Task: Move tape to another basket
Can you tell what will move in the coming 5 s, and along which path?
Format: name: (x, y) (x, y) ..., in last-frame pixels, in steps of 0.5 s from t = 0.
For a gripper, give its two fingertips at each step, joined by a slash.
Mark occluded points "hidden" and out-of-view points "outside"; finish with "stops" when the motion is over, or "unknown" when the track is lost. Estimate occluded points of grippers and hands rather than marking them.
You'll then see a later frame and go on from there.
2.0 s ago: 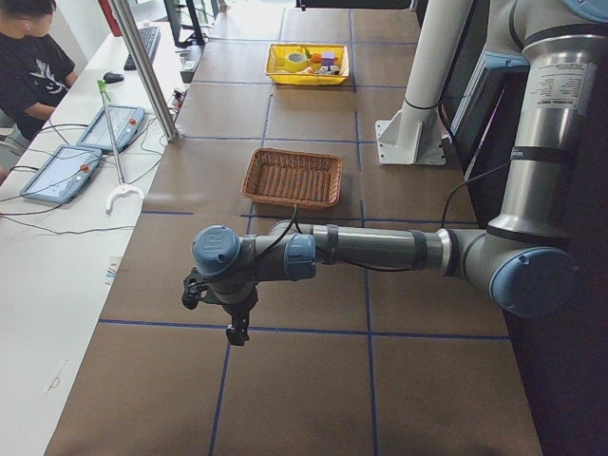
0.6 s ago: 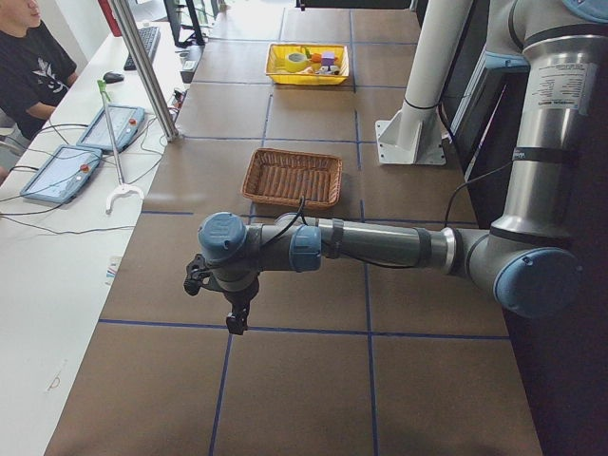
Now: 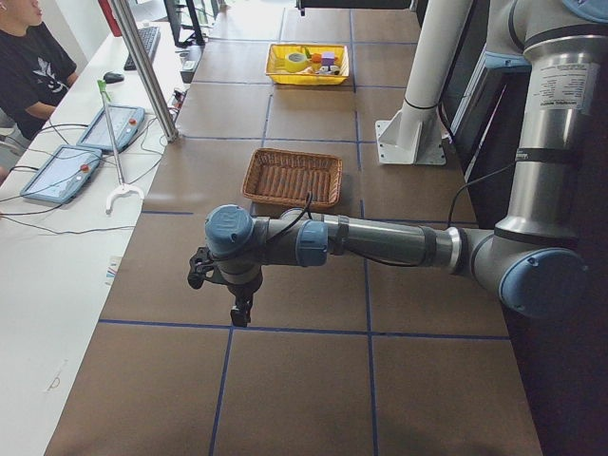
yellow tape roll: (295, 62) (295, 62) (295, 62) (295, 62) (295, 62) (297, 58) (300, 52) (303, 45) (324, 45) (341, 44) (344, 40)
left gripper: (239, 326)/(243, 321) (241, 328)/(244, 324) (242, 331)/(245, 326) (243, 333)/(246, 329) (245, 333)/(247, 328) (245, 304)/(248, 299) (246, 246)/(249, 242) (246, 189)/(250, 184) (285, 130)/(289, 125) (317, 84)/(322, 79) (325, 71)/(330, 66)
right gripper: (302, 15)/(304, 12) (298, 28)/(300, 26) (295, 42)/(297, 39) (292, 53)/(294, 50) (292, 56)/(294, 53) (295, 54)/(297, 51) (300, 47)/(302, 44) (305, 39)/(307, 36) (323, 38)/(325, 36) (338, 37)/(340, 34) (340, 33)/(342, 30)

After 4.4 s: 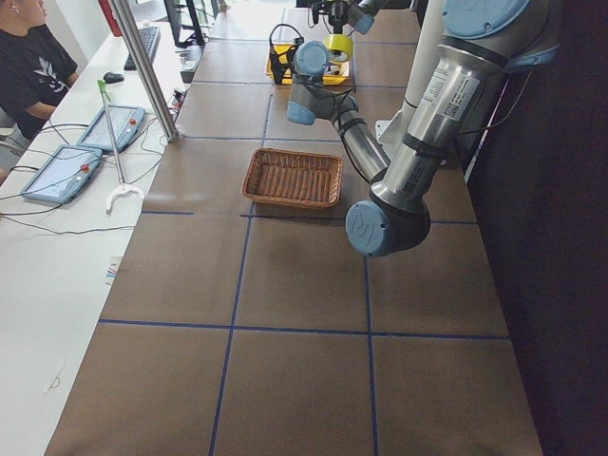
yellow tape roll: (340, 46) (343, 41) (346, 37) (348, 33) (346, 33) (344, 34) (343, 34) (333, 45) (315, 67) (301, 92) (300, 121)
left gripper: (314, 87)/(319, 83) (323, 74)/(328, 70) (332, 61)/(337, 57) (340, 48)/(346, 44) (342, 44)/(348, 41) (344, 42)/(349, 39) (345, 41)/(348, 39) (336, 51)/(338, 49) (318, 72)/(321, 69) (304, 94)/(307, 91) (302, 121)/(304, 118)
right gripper: (337, 38)/(339, 35) (339, 34)/(342, 31) (342, 31)/(344, 28) (344, 27)/(346, 24) (343, 27)/(345, 24) (341, 27)/(344, 24) (340, 26)/(344, 22) (333, 31)/(337, 27) (320, 40)/(323, 36) (309, 47)/(312, 43) (304, 47)/(307, 44)

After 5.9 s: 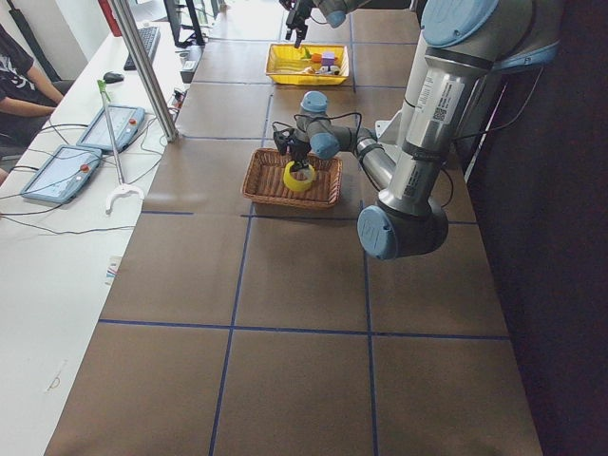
left gripper: (297, 171)/(299, 167) (294, 172)/(297, 168) (290, 173)/(294, 169) (271, 189)/(275, 185) (234, 222)/(237, 218) (206, 288)/(211, 283) (204, 311)/(211, 306) (216, 309)/(224, 305) (233, 314)/(241, 310) (253, 322)/(261, 318) (265, 325)/(272, 321)
right gripper: (295, 48)/(298, 45) (295, 47)/(298, 44) (294, 46)/(297, 43) (290, 36)/(293, 34) (284, 18)/(287, 15) outside outside outside outside outside outside

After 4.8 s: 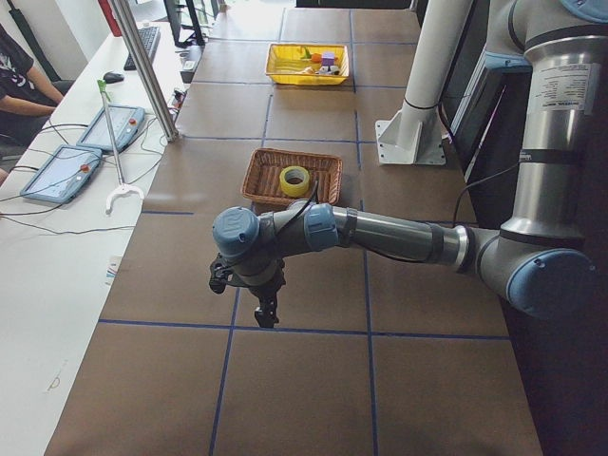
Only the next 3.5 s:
left gripper: (265, 327)/(272, 322) (266, 323)/(272, 319) (266, 319)/(272, 315) (266, 317)/(272, 313) (261, 319)/(266, 314) (256, 320)/(260, 316) (251, 319)/(254, 315) (246, 316)/(249, 312)

